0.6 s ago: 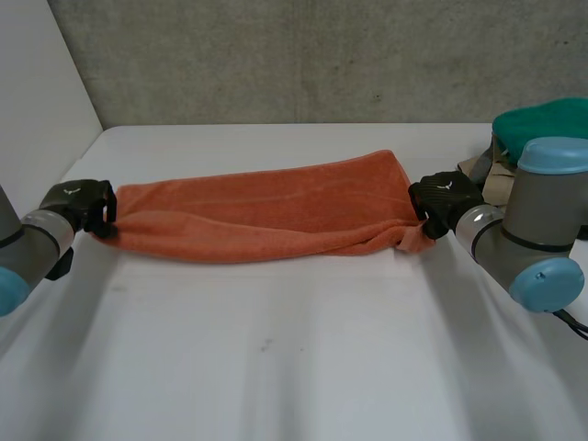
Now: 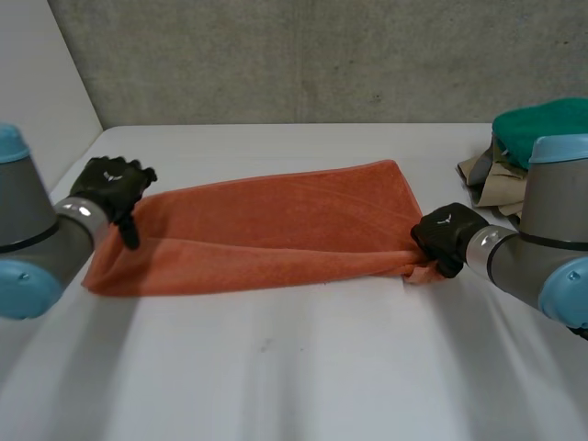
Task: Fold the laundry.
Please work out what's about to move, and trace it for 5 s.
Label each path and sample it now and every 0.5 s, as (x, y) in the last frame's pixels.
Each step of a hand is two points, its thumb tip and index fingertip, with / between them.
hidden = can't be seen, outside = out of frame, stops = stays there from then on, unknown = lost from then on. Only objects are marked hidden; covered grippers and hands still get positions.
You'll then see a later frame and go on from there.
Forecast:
orange towel: (266, 233) (269, 226) (273, 202) (283, 134) (292, 163) (299, 189) (301, 204) (296, 204) (286, 197) (304, 161) (285, 76)
left robot hand: (133, 246)/(153, 176) (138, 224)/(148, 183) (138, 177)/(140, 160) (124, 74)/(123, 57) (139, 131)/(136, 114) (150, 176)/(147, 159) (147, 175)/(144, 159) (140, 174)/(135, 157) (101, 148)/(100, 130) (108, 107)/(112, 91) (75, 85)/(74, 64)
right robot hand: (442, 270)/(429, 257) (454, 253)/(443, 239) (468, 208)/(458, 192) (485, 96)/(474, 71) (474, 162)/(463, 122) (466, 227)/(455, 173) (468, 289)/(462, 222) (441, 257)/(438, 246) (564, 147)/(557, 130) (524, 104)/(516, 87) (523, 81)/(520, 59)

